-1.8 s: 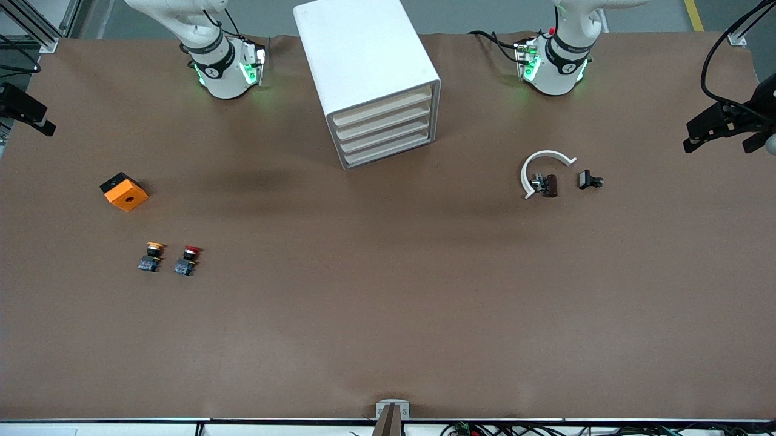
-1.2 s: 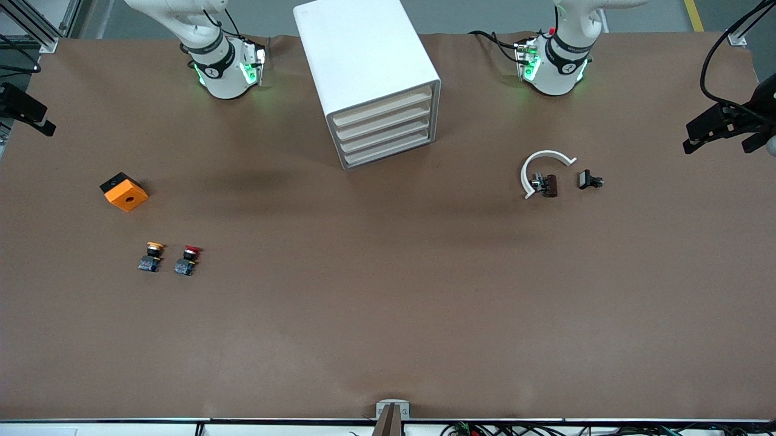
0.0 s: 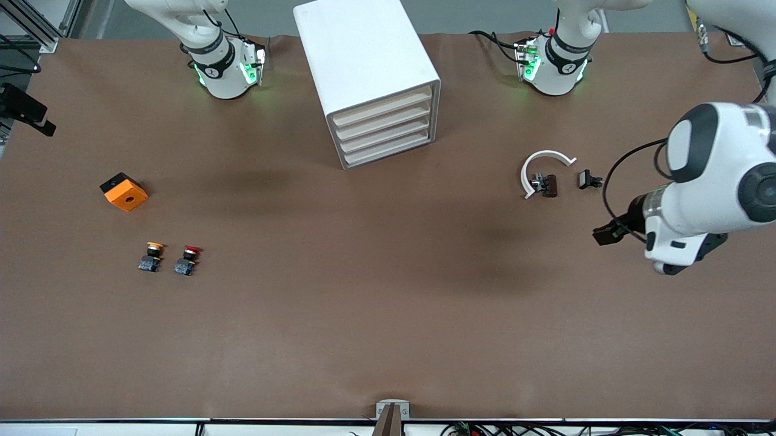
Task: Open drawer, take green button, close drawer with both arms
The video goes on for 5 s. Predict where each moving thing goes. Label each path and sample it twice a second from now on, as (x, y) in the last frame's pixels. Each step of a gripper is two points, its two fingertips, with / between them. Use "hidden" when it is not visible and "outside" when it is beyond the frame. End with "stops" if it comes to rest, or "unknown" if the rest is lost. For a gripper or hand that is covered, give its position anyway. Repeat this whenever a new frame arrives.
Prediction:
robot's left gripper: (598, 233)/(631, 210) (551, 235)/(573, 205) (497, 200)/(511, 168) (466, 181)/(477, 152) (460, 184)/(469, 154) (451, 183)/(458, 154) (440, 180)/(447, 152) (430, 172)/(435, 147) (428, 170)/(429, 147) (420, 162)/(420, 140) (413, 147)/(414, 127)

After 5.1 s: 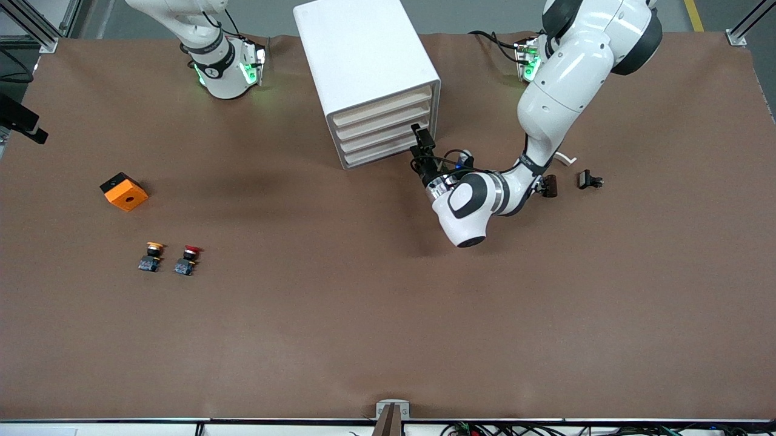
white drawer: (380, 113) (380, 113) (380, 113) (380, 113) (380, 113) (381, 116) (384, 124) (390, 141) (395, 153) stops
green push button: hidden hidden hidden hidden hidden hidden (407, 131) (414, 147) (419, 155) stops
robot's left gripper: (412, 145)/(413, 125) (419, 142)/(420, 125) (421, 134)/(422, 120) (419, 128)/(420, 117) (419, 120)/(419, 115) (420, 120)/(420, 117) (429, 135)/(429, 133) (438, 153)/(438, 150) (443, 164)/(443, 157) (447, 178)/(449, 158) (459, 183)/(463, 160)
robot's right gripper: outside/(44, 140) (10, 159)/(58, 163) (19, 176)/(67, 181) (18, 176)/(66, 181) (18, 176)/(66, 181) (22, 176)/(69, 184) (56, 175)/(99, 190) (105, 172)/(143, 194) (188, 161)/(218, 190) (287, 148)/(310, 180) (348, 144)/(366, 175)

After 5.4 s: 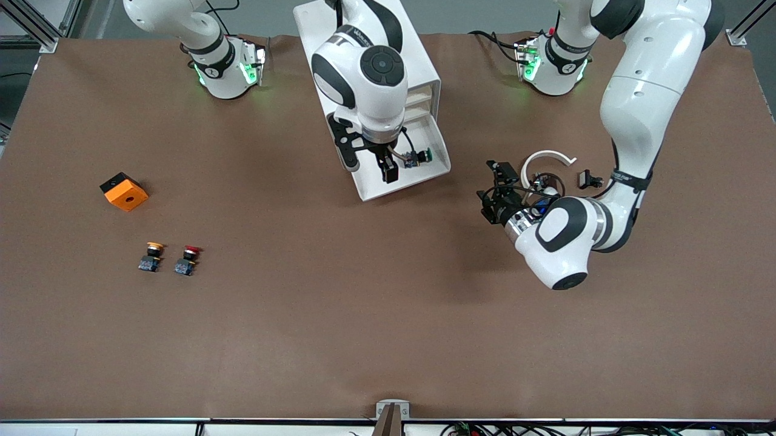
green push button: (417, 157) (417, 157) (417, 157) (417, 157) (417, 157) (417, 157) (417, 157) (417, 159) hidden (295, 193) (280, 202)
robot's left gripper: (480, 190)/(489, 162) (521, 207)/(542, 179) (557, 214)/(589, 193) (584, 218)/(620, 203) (631, 208)/(672, 195) (690, 181)/(738, 178) (703, 155)/(757, 154) (681, 154)/(735, 155) (671, 154)/(725, 158) (674, 160)/(728, 163) (677, 157)/(732, 158)
robot's right gripper: (372, 147)/(385, 178) (388, 151)/(398, 181) (395, 144)/(406, 174) (402, 143)/(413, 172) (402, 146)/(413, 174) (403, 146)/(414, 175) (407, 153)/(413, 167) (410, 155)/(416, 167) (384, 166)/(395, 179) (320, 187)/(335, 196) (240, 229)/(257, 234)

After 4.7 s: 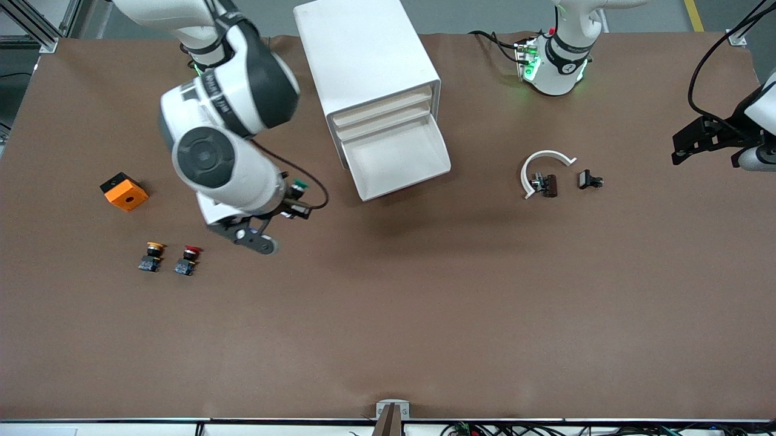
white drawer: (395, 153) (395, 153) (395, 153) (395, 153) (395, 153) (395, 153) (395, 153) (395, 153) (393, 149) (389, 140) (383, 123)
green push button: (295, 193) (269, 210) (243, 228) (217, 245) (215, 249) (218, 253) (222, 257) stops
robot's left gripper: (676, 161)/(731, 163) (675, 155)/(729, 156) (642, 169)/(691, 172) (539, 231)/(579, 228) (470, 242)/(504, 234) (433, 232)/(465, 223) (410, 223)/(441, 213) (396, 207)/(427, 199) (390, 196)/(420, 188) (381, 187)/(410, 179) (369, 172)/(397, 161)
robot's right gripper: (280, 204)/(297, 211) (223, 245)/(240, 248) (221, 254)/(236, 256) (210, 255)/(224, 257) (206, 257)/(220, 260) (211, 261)/(225, 264) (214, 266)/(227, 269) (209, 266)/(229, 270) (192, 267)/(224, 275) (164, 260)/(202, 266) (109, 233)/(152, 237)

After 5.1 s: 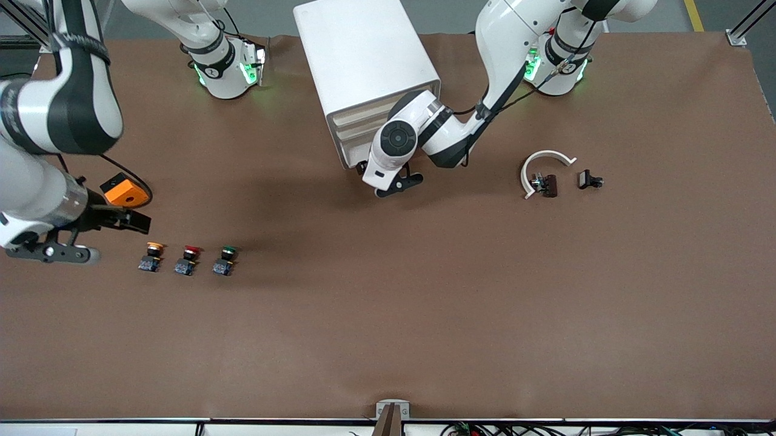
robot's left gripper: (367, 169)/(395, 158) (362, 161)/(390, 150) (361, 160)/(388, 148) (357, 158)/(384, 145) (363, 177)/(390, 163) (413, 225)/(442, 211) (491, 253)/(522, 242) (589, 239)/(627, 238) (642, 211)/(686, 212) (672, 179)/(724, 181) (676, 180)/(728, 182)
robot's right gripper: (102, 226)/(146, 230) (54, 199)/(102, 197) (45, 193)/(93, 191) (46, 189)/(93, 187) (38, 185)/(85, 184) (16, 163)/(67, 162) (19, 162)/(69, 161) (24, 162)/(74, 159) (14, 152)/(66, 149) (14, 147)/(67, 144) (12, 142)/(65, 139)

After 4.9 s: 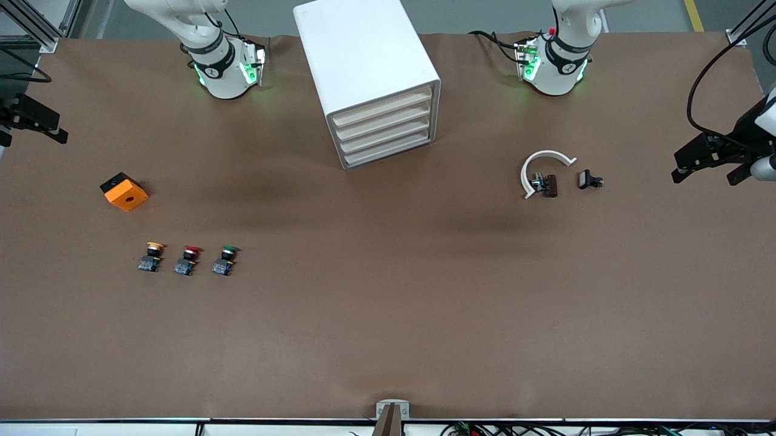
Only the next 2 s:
robot's left gripper: (676, 180)/(728, 181) (672, 179)/(725, 182) (666, 179)/(719, 183) (675, 165)/(729, 169) (673, 164)/(727, 167)
robot's right gripper: (12, 142)/(65, 139) (16, 137)/(68, 134) (15, 134)/(67, 131) (14, 126)/(67, 123) (15, 126)/(67, 123)

